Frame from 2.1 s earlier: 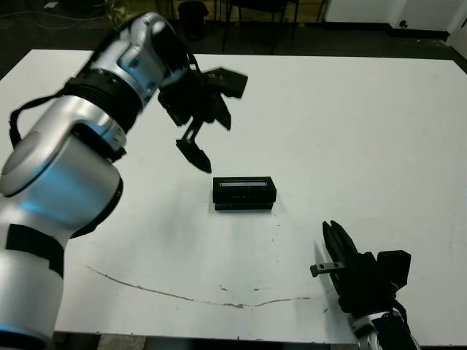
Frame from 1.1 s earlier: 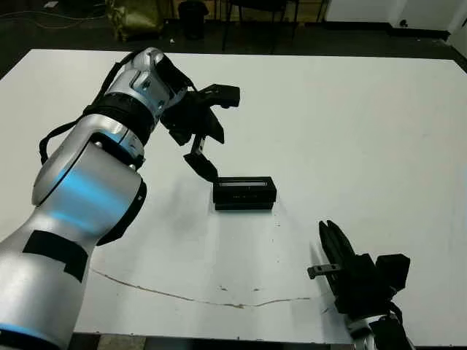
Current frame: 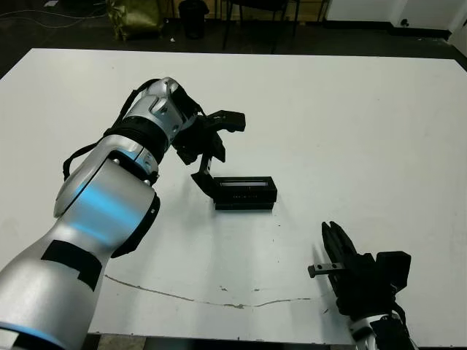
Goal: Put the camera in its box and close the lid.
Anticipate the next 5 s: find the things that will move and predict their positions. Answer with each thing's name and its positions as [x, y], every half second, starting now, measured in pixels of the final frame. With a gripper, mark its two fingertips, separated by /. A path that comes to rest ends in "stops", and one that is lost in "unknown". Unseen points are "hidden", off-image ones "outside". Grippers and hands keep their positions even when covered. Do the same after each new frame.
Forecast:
black box lid with window: [245, 190] [245, 190] [245, 190] [245, 190] [245, 190] [245, 189] [247, 186] [250, 174] [253, 161] stops
left gripper: [221, 200]/[224, 163] [219, 204]/[222, 167] [217, 208]/[221, 171] [217, 211]/[222, 176] [220, 213]/[223, 180] [223, 210]/[223, 184] [225, 204]/[225, 185] [230, 192]/[227, 174] [235, 180]/[230, 162] [233, 176]/[230, 156] [228, 179]/[228, 156]
right gripper: [323, 222]/[331, 222] [324, 223]/[331, 222] [324, 224]/[331, 223] [323, 224]/[330, 224] [322, 224]/[330, 224] [322, 224]/[329, 223] [322, 226]/[329, 225] [320, 227]/[327, 226] [318, 229]/[326, 228] stops

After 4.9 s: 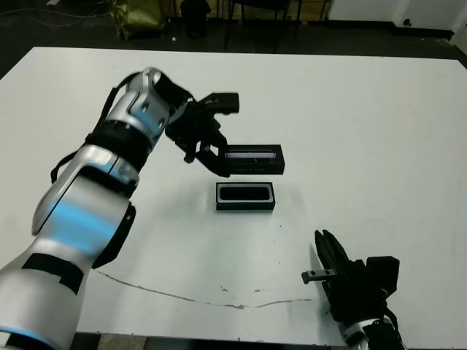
black box lid with window: [250, 159] [248, 168] [246, 179] [247, 181] [249, 182] [249, 183] [248, 185] [247, 186] [246, 188] stops
left gripper: [229, 176]/[228, 154] [225, 187]/[224, 165] [224, 198]/[223, 175] [226, 198]/[225, 174] [228, 198]/[227, 173] [228, 199]/[228, 172] [227, 200]/[228, 174] [226, 202]/[227, 175] [224, 204]/[225, 177] [224, 207]/[225, 181] [224, 209]/[224, 183]

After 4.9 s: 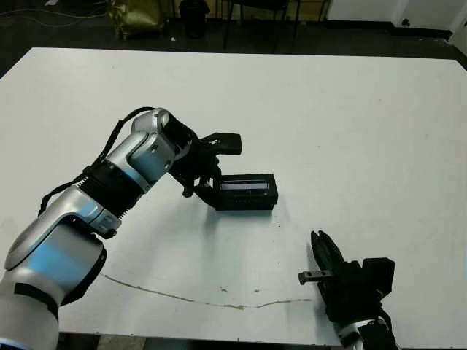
left gripper: [224, 209]/[224, 183] [224, 210]/[223, 184] [225, 211]/[224, 187] [226, 220]/[227, 183] [227, 222]/[228, 174] [222, 198]/[218, 148] [203, 171]/[203, 130] [230, 160]/[217, 135] [238, 160]/[227, 152] [236, 171]/[231, 170] [234, 177]/[230, 176]

